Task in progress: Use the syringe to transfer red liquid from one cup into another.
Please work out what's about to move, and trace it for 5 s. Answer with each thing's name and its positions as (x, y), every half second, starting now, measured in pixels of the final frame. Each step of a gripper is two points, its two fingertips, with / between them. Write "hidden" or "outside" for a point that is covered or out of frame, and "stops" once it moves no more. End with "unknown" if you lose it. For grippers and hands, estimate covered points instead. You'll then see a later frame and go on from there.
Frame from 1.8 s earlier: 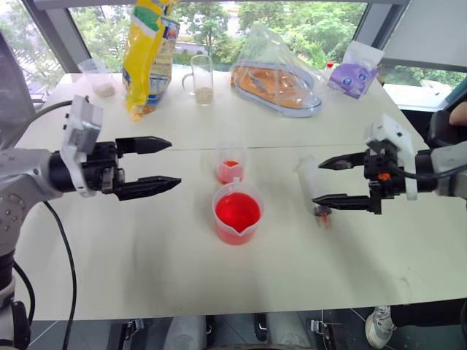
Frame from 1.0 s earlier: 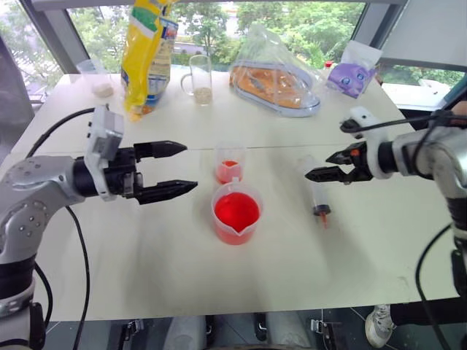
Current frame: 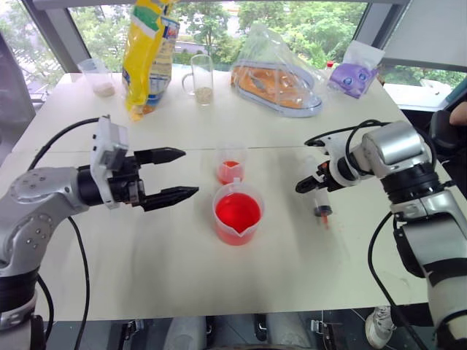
large clear plastic syringe: (314, 186) (294, 158) (268, 122) (245, 135) (239, 156) (232, 177) (235, 172) (236, 168) (235, 165) (232, 167) (232, 149)
left gripper: (186, 153)/(199, 189) (190, 137)/(201, 173) (194, 117)/(204, 154) (203, 113)/(211, 146) (216, 129)/(221, 152) (228, 144)/(232, 157) (231, 140)/(233, 147) (232, 134)/(234, 140) (231, 131)/(232, 136) (217, 118)/(223, 139) (186, 118)/(195, 148)
right gripper: (321, 173)/(296, 190) (297, 153)/(278, 168) (272, 124)/(251, 142) (248, 137)/(231, 156) (241, 154)/(226, 173) (233, 171)/(221, 190) (237, 167)/(225, 185) (239, 167)/(225, 185) (238, 168)/(225, 186) (235, 169)/(222, 188) (236, 153)/(221, 173)

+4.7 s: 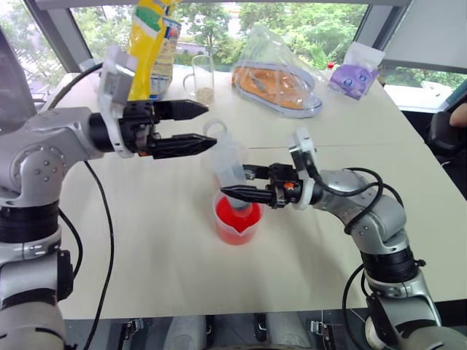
large clear plastic syringe: (230, 168) (234, 137) (235, 70) (224, 100) (221, 112) (221, 114) (221, 119) (224, 121) (227, 113) (232, 101) (243, 83)
left gripper: (209, 109)/(217, 141) (170, 123)/(180, 152) (166, 120)/(179, 149) (177, 77)/(195, 104) (202, 56)/(223, 78) (217, 67)/(224, 74) (219, 78)/(222, 82) (223, 83)/(225, 87) (213, 98)/(217, 109) (196, 123)/(202, 146) (184, 143)/(191, 177)
right gripper: (233, 169)/(220, 190) (238, 143)/(221, 161) (240, 71)/(220, 82) (229, 100)/(211, 111) (225, 112)/(209, 124) (225, 115)/(209, 128) (225, 117)/(209, 130) (228, 116)/(212, 129) (231, 109)/(215, 122) (236, 97)/(219, 109) (248, 80)/(229, 91)

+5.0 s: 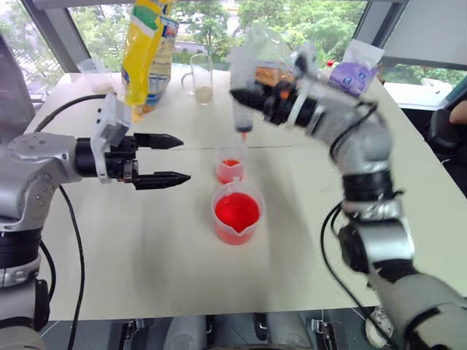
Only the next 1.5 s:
large clear plastic syringe: (243, 83) (306, 132) (318, 178) (314, 184)
left gripper: (184, 143)/(191, 177) (190, 147)/(197, 183) (193, 151)/(200, 187) (196, 153)/(201, 190)
right gripper: (248, 80)/(229, 91) (314, 122)/(293, 135) (324, 163)/(303, 177) (321, 162)/(293, 178)

